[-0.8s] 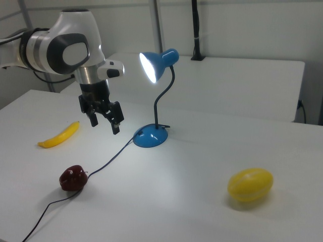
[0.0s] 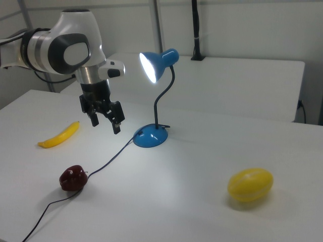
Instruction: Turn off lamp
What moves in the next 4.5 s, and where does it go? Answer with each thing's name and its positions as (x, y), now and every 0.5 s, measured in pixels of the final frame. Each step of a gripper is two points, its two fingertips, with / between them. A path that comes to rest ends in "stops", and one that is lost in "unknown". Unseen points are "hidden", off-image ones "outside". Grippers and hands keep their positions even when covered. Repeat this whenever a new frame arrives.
black two-finger gripper: (117, 133)/(96, 125) (116, 131)/(104, 127) (118, 127)/(113, 125) (125, 126)/(123, 125) (135, 130)/(134, 129) (141, 132)/(140, 131) (140, 133)/(139, 132) (139, 134)/(138, 133) (138, 134)/(137, 133) (134, 129)/(132, 128)

